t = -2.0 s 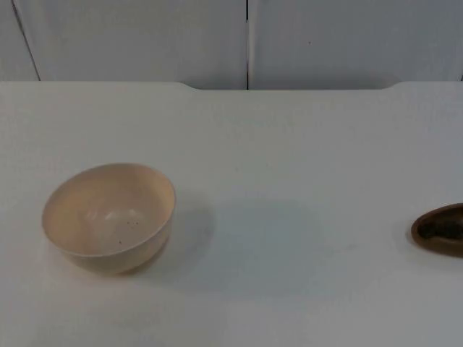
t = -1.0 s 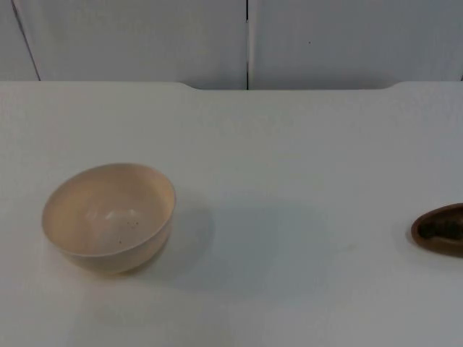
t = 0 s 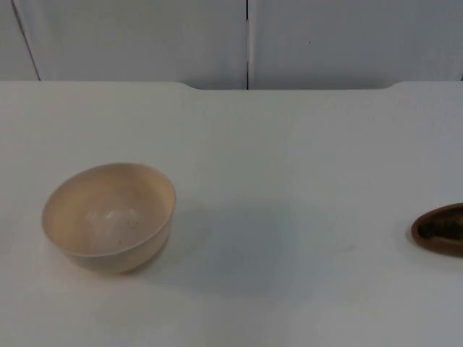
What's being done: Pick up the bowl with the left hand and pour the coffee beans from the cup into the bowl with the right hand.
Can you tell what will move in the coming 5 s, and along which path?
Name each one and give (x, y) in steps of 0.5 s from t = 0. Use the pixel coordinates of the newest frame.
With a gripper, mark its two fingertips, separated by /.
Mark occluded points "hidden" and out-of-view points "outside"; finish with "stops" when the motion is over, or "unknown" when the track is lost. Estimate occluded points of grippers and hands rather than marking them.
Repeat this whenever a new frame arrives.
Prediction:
pale pink bowl: (109, 218) (109, 218) (109, 218) (109, 218) (109, 218) (109, 218) (109, 218) (109, 218) (109, 218) (104, 210) (107, 190)
robot's left gripper: outside outside outside/(40, 145) outside/(65, 167) (27, 202)/(90, 181) (18, 213)/(80, 192) (15, 224)/(77, 206) (24, 218)/(82, 205) (31, 215)/(72, 207) (51, 213)/(53, 212) (49, 196)/(50, 195)

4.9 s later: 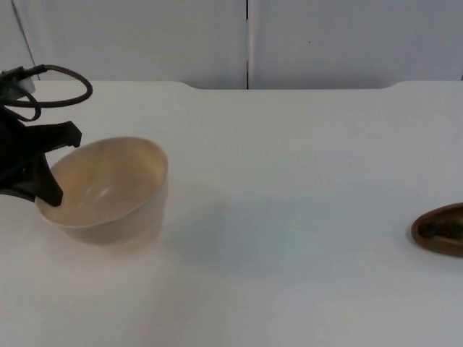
pale pink bowl: (102, 190) (127, 189) (164, 198) (201, 207) (231, 214) (237, 213) (241, 210) stops
robot's left gripper: (50, 199)/(51, 199) (74, 193)/(75, 193) (153, 190)/(153, 190) (172, 203)/(173, 203) (171, 203)/(172, 203) (177, 204)/(178, 204) (180, 204)/(181, 204) stops

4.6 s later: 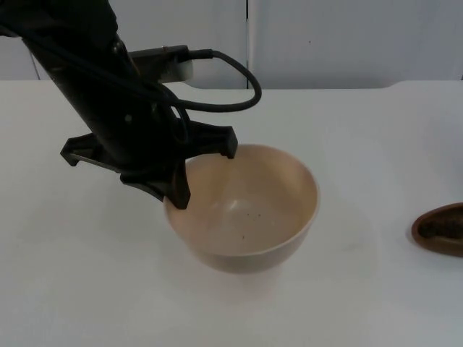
brown wooden scoop-shaped cup: (458, 231) (458, 231) (458, 231) (458, 231) (458, 231) (458, 231) (458, 231) (458, 231) (458, 231) (456, 228) (458, 221)
dark coffee beans: (442, 230) (442, 230) (442, 230) (442, 230) (442, 230) (442, 230) (442, 230) (442, 230) (442, 230) (441, 225) (444, 218)
robot's right gripper: outside outside outside outside outside (462, 216)/outside (457, 229)/outside (456, 230)/outside outside outside outside

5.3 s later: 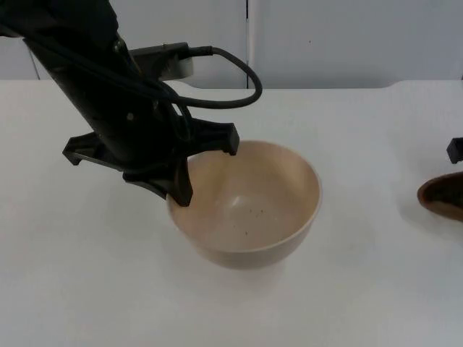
pale pink bowl: (245, 205) (245, 205) (274, 225) (304, 246) (310, 250) stops
brown wooden scoop-shaped cup: (462, 197) (462, 160) (462, 143) (462, 126) (430, 112) (404, 95) (397, 80) (402, 72) (394, 68) (387, 65) (371, 74)
dark coffee beans: (449, 195) (462, 162) (456, 148) (451, 134) (411, 124) (381, 111) (372, 102) (377, 100) (368, 101) (360, 102) (351, 112)
robot's left gripper: (185, 199)/(185, 199) (185, 199)/(185, 199) (225, 221)/(226, 221) (243, 233)/(244, 233) stops
robot's right gripper: outside outside outside outside (455, 79)/outside (417, 65)/(427, 55) (408, 46)/(418, 35) (410, 42)/(418, 29) (410, 41)/(418, 29) (390, 31)/(397, 17) (354, 41)/(357, 26)

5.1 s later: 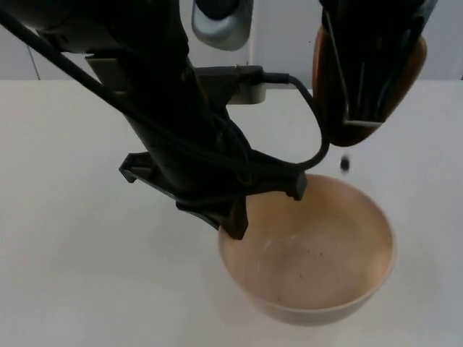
pale pink bowl: (307, 249) (307, 249) (304, 243) (301, 238) (299, 234) stops
brown wooden scoop-shaped cup: (367, 76) (361, 54) (360, 44) (359, 34) (358, 21) (359, 16) (340, 8) (342, 3) (343, 2) (357, 18) (395, 43)
dark coffee beans: (349, 115) (347, 99) (345, 91) (344, 83) (332, 113) (286, 267) (280, 270) stops
robot's left gripper: (241, 232)/(242, 233) (241, 232)/(242, 232) (241, 232)/(242, 232) (240, 225)/(241, 225) (234, 220)/(235, 220) stops
robot's right gripper: (354, 39)/(356, 24) (344, 18)/(344, 2) (340, 16)/(339, 0) outside outside outside outside outside outside outside (399, 6)/outside

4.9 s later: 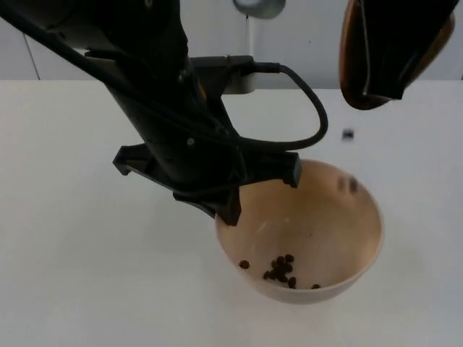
pale pink bowl: (300, 231) (300, 231) (299, 233) (298, 234) (290, 237) (246, 234) (200, 229) (187, 227) (187, 231) (186, 235) (185, 234)
brown wooden scoop-shaped cup: (394, 39) (396, 61) (412, 74) (437, 70) (451, 64) (437, 75) (396, 115) (364, 154) (365, 184) (372, 212) (366, 233)
dark coffee beans: (281, 270) (277, 272) (278, 272) (277, 272) (268, 276) (226, 271) (188, 265) (177, 262) (178, 265) stops
robot's left gripper: (235, 218)/(236, 218) (235, 218)/(236, 218) (235, 219)/(235, 219) (234, 219)/(235, 220) (232, 223)/(233, 223) (182, 216)/(182, 216) (131, 232)/(132, 232) (129, 224)/(130, 224) (130, 230)/(131, 230) stops
robot's right gripper: (392, 6)/outside (399, 28)/(406, 14) (418, 47)/(426, 34) outside outside outside (411, 106)/(420, 103) (377, 151)/(385, 148) (395, 175)/(404, 173) (393, 216)/(402, 215) (387, 229)/(395, 228)

